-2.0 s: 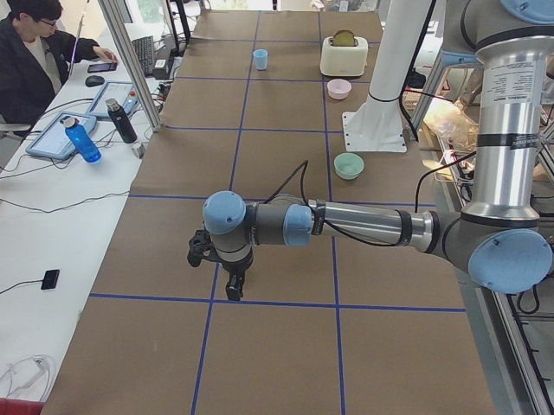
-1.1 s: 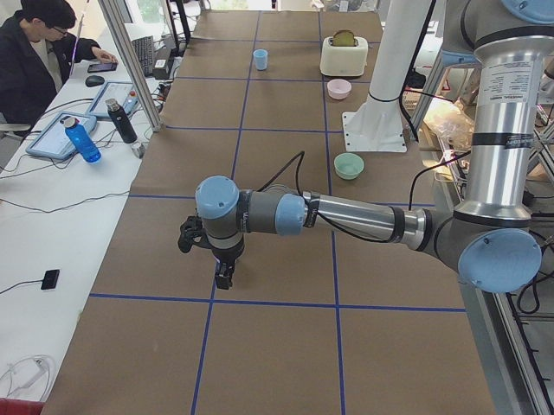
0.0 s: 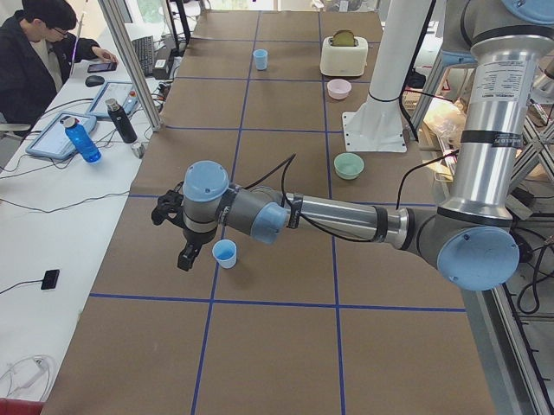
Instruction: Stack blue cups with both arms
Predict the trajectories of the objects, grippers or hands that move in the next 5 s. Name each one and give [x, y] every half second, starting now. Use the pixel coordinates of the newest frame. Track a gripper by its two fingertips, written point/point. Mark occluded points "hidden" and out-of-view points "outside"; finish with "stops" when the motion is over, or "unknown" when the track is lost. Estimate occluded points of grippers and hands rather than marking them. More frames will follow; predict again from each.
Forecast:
light blue cup: [225, 254] [225, 254] [225, 254] [225, 254] [224, 230] [222, 206] [236, 174] [259, 136] [273, 116] [274, 119] [275, 121]
robot's left gripper: [189, 266]/[205, 239] [198, 281]/[211, 254] [210, 274]/[219, 250] [216, 269]/[224, 251] [220, 263]/[223, 256] [220, 231]/[220, 231] [227, 160]/[227, 159] [262, 120]/[262, 119] [275, 119]/[275, 118] stops

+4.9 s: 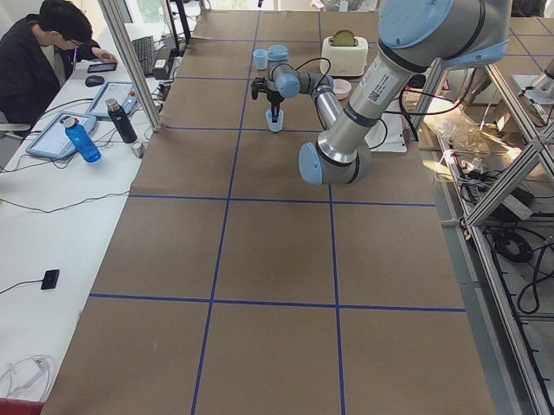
robot's left gripper: [275, 123]/[275, 122] [274, 124]/[274, 121] [257, 130]/[259, 116] [218, 155]/[227, 140] [185, 217]/[203, 196] [190, 288]/[206, 258] [211, 319]/[225, 286] [215, 323]/[228, 290] stops
robot's right gripper: [260, 7]/outside [260, 7]/outside [259, 7]/outside [259, 10]/[258, 3] [263, 23]/[262, 16] [267, 37]/[264, 29] [262, 48]/[260, 39] [259, 52]/[257, 43] [258, 52]/[257, 48] stops

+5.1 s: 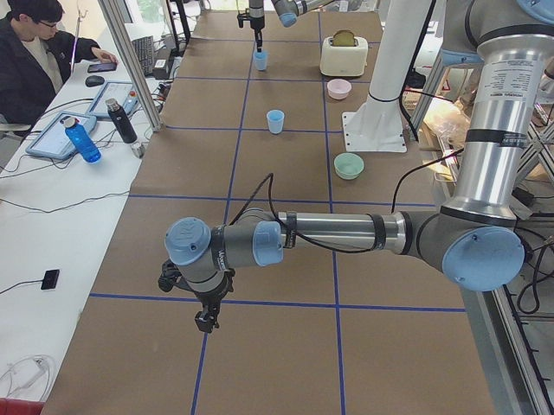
light blue cup: [261, 60] [261, 60] [261, 60] [259, 58] [262, 71] [266, 88] [271, 99] [275, 106] [278, 113] [276, 117] [275, 119]
robot's left gripper: [216, 325]/[229, 292] [216, 325]/[229, 292] [215, 324]/[229, 292] [215, 323]/[229, 291] [216, 313]/[224, 279] [215, 312]/[223, 279] [217, 313]/[224, 280] [217, 314]/[225, 281] [217, 314]/[225, 281] stops
robot's right gripper: [260, 53]/[259, 50] [261, 53]/[260, 51] [261, 53]/[261, 52] [259, 51]/[259, 51] [253, 52]/[253, 52] [264, 77]/[264, 77] [275, 95]/[275, 95] [279, 101]/[280, 101] [280, 105]/[280, 104] [265, 100]/[269, 92] [238, 56]/[241, 46]

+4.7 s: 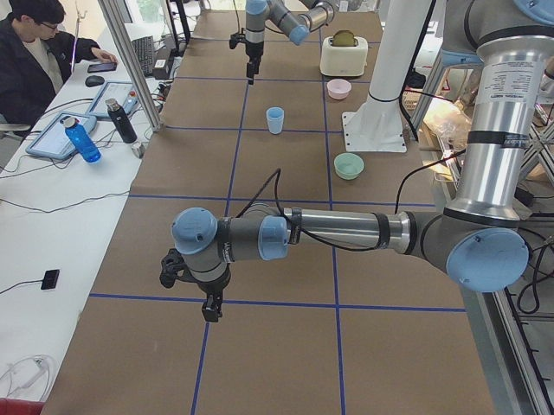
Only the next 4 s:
robot's left gripper: [218, 315]/[226, 281] [222, 317]/[229, 284] [224, 312]/[232, 279] [227, 312]/[235, 279] [228, 312]/[235, 279] [228, 312]/[235, 279] stops
robot's right gripper: [251, 84]/[255, 74] [238, 36]/[238, 28] [261, 14]/[260, 5] [279, 12]/[279, 3] stops

